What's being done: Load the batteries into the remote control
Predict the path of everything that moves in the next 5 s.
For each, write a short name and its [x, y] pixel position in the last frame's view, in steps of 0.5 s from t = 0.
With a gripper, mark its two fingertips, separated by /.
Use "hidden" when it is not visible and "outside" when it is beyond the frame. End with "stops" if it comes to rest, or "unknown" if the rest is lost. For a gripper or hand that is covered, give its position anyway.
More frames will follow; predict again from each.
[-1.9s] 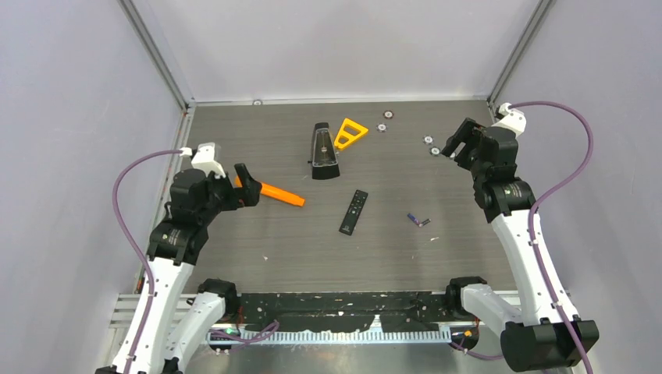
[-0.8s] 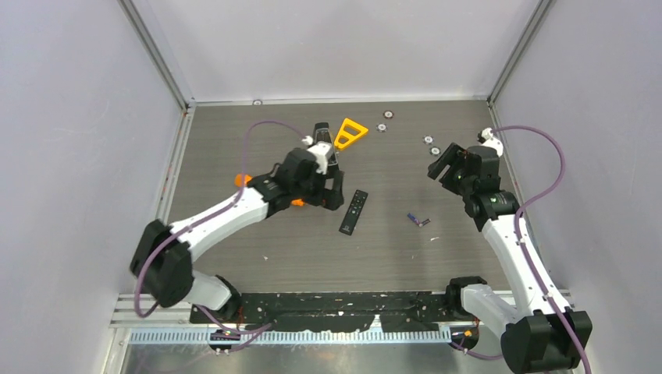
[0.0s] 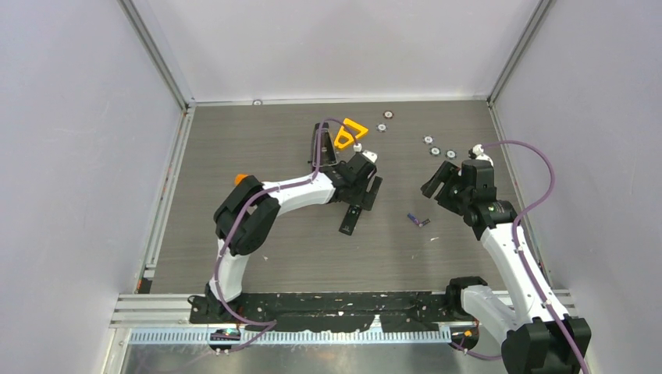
black remote control: [354, 212] [354, 212] [353, 214] [350, 213] [335, 189] [325, 184] [326, 183] [327, 181] stops
robot's left gripper: [347, 195]/[370, 204] [351, 199]/[369, 207] [355, 202]/[365, 206] [354, 199]/[364, 203] [336, 166]/[345, 169] [331, 165]/[336, 169] [331, 164]/[336, 168] [331, 160]/[336, 164] [331, 159]/[335, 163] [314, 158]/[332, 168] [314, 156]/[331, 165]
robot's right gripper: [423, 188]/[443, 199] [422, 190]/[442, 201] [421, 190]/[440, 201] [402, 188]/[419, 194] [351, 208]/[364, 194] [324, 202]/[331, 186] [322, 197]/[325, 181] [311, 200]/[313, 186] [310, 198]/[310, 191] [316, 194]/[324, 186] [318, 203]/[329, 194]

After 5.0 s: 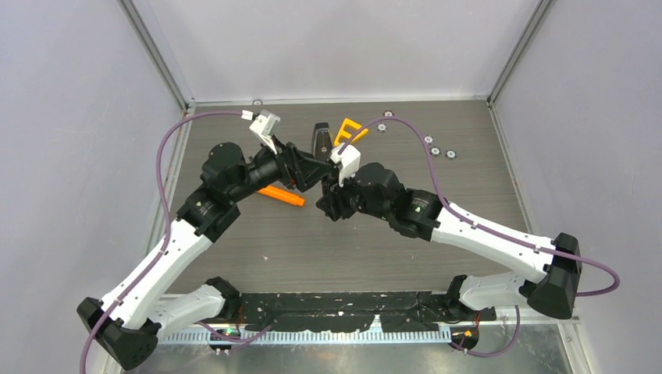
black remote control: [328, 178] [325, 181] [321, 184] [317, 186] [317, 189] [317, 189] [318, 187] [318, 187] [318, 190] [317, 193] [316, 196]
robot's left gripper: [315, 157]/[332, 165] [322, 163]/[332, 167] [323, 165]/[325, 166] [306, 164]/[308, 164] [306, 172]/[307, 171] [303, 173]/[303, 171] [306, 174]/[307, 168] [315, 182]/[317, 179] [317, 181]/[317, 180] [316, 184]/[316, 183] [313, 186]/[312, 183]
robot's right gripper: [318, 203]/[329, 194] [319, 200]/[331, 191] [314, 204]/[337, 187] [322, 197]/[344, 190] [321, 196]/[334, 200] [329, 194]/[332, 198] [325, 189]/[326, 191] [327, 193]/[328, 194] [323, 194]/[326, 198] stops

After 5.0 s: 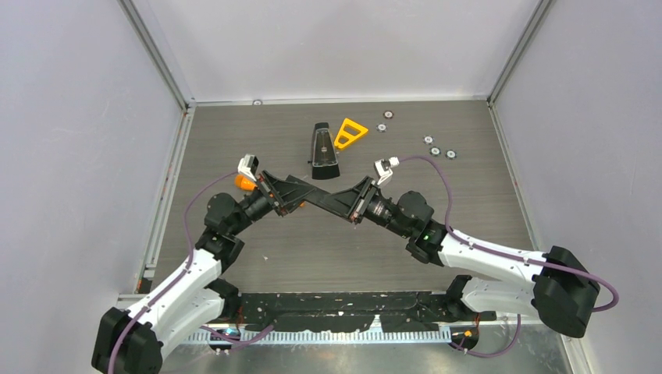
black remote control: [316, 196] [314, 199] [312, 198] [308, 183] [310, 188] [309, 190] [308, 191] [304, 190] [300, 190] [297, 194] [299, 197]
black battery cover: [335, 207] [334, 209] [333, 207] [328, 189] [330, 196] [329, 199] [327, 201] [324, 205] [323, 203] [328, 201] [339, 207]
robot's left gripper: [312, 186]/[312, 184] [311, 190]/[310, 188] [309, 192]/[308, 190] [303, 175]/[302, 173] [305, 180]/[305, 178] [304, 182]/[305, 181] [305, 183]/[306, 182] [303, 184]/[305, 183] [301, 183]/[303, 182] [294, 190]/[297, 189] [298, 196]/[301, 197]
robot's right gripper: [321, 198]/[321, 200] [320, 201]/[321, 203] [320, 203]/[321, 205] [327, 193]/[333, 200] [327, 196]/[334, 201] [330, 201]/[334, 204] [331, 204]/[335, 206] [331, 207]/[336, 209] [329, 206]/[332, 207] [343, 199]/[345, 200] [367, 218]/[370, 220]

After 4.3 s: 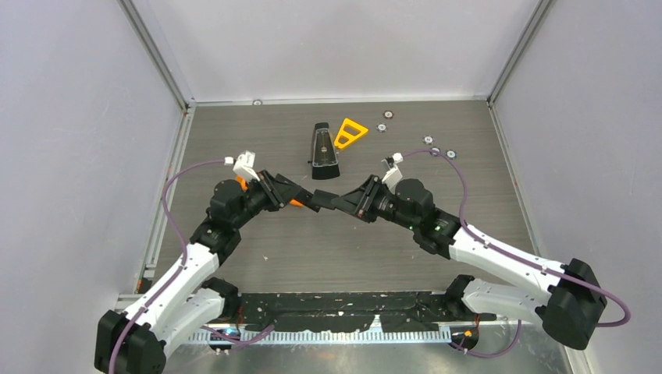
black remote control: [297, 193] [298, 196] [299, 198] [301, 201] [302, 204] [302, 204] [302, 204] [302, 205] [308, 207] [317, 206] [322, 203]
black battery cover: [325, 199] [336, 205] [347, 212] [358, 218] [368, 223] stops
blue and purple battery: hidden hidden hidden hidden [413, 218] [410, 221] [406, 226] [404, 228] [394, 221] [374, 212] [342, 211]
robot's left gripper: [297, 187]/[299, 186] [294, 193]/[297, 193] [302, 201]/[304, 202] [302, 196]/[304, 197] [302, 198]/[305, 199] [302, 198]/[305, 199] [302, 198]/[305, 199] [302, 198]/[305, 199] [309, 202]/[311, 203] [317, 202]/[318, 204] [322, 194]/[322, 194]
robot's right gripper: [333, 201]/[336, 203] [363, 212]/[366, 214] [371, 219]/[390, 229] [403, 204]/[419, 209] [421, 216]/[422, 216] [411, 216]/[412, 217] [403, 217]/[413, 219] [396, 227]/[409, 227] [400, 225]/[402, 225] [374, 199]/[376, 199] [341, 203]/[343, 201]

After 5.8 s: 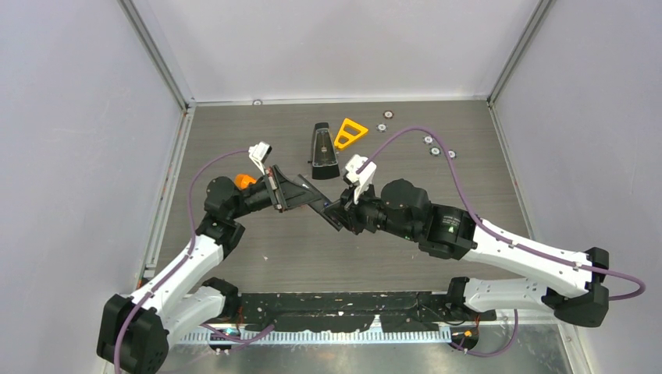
robot's right gripper: [327, 209]/[329, 206] [329, 209]/[331, 206] [329, 210]/[331, 208] [329, 214]/[332, 210] [326, 218]/[334, 208] [327, 216]/[345, 198] [332, 199]/[360, 193] [319, 205]/[344, 207] [315, 208]/[334, 214] [316, 202]/[331, 211] [318, 207]/[324, 212]

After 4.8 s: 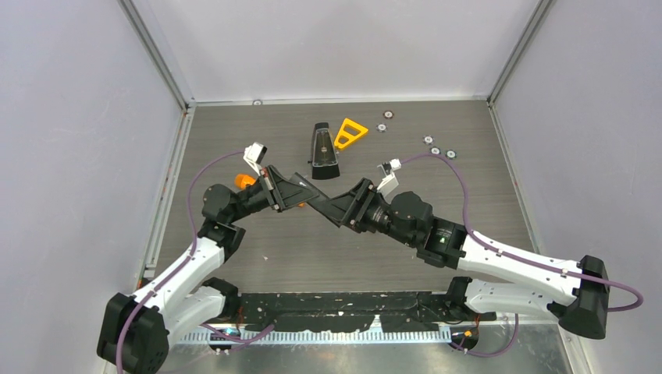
black remote control: [318, 199] [316, 198] [316, 199] [314, 197] [313, 196] [313, 197] [312, 201] [309, 211] stops
robot's left gripper: [318, 191]/[318, 190] [317, 190]/[317, 190] [314, 189]/[313, 188] [313, 187]/[312, 186] [313, 187]/[312, 185] [314, 188]/[313, 186] [308, 195]/[308, 194] [306, 205]/[307, 204] stops
robot's right gripper: [318, 205]/[326, 212] [317, 207]/[322, 211] [317, 206]/[319, 209] [316, 202]/[324, 210] [324, 203]/[325, 205] [326, 202]/[335, 212] [394, 195]/[409, 208] [422, 209]/[437, 219] [421, 216]/[434, 223] [421, 218]/[431, 224] [421, 220]/[423, 221]

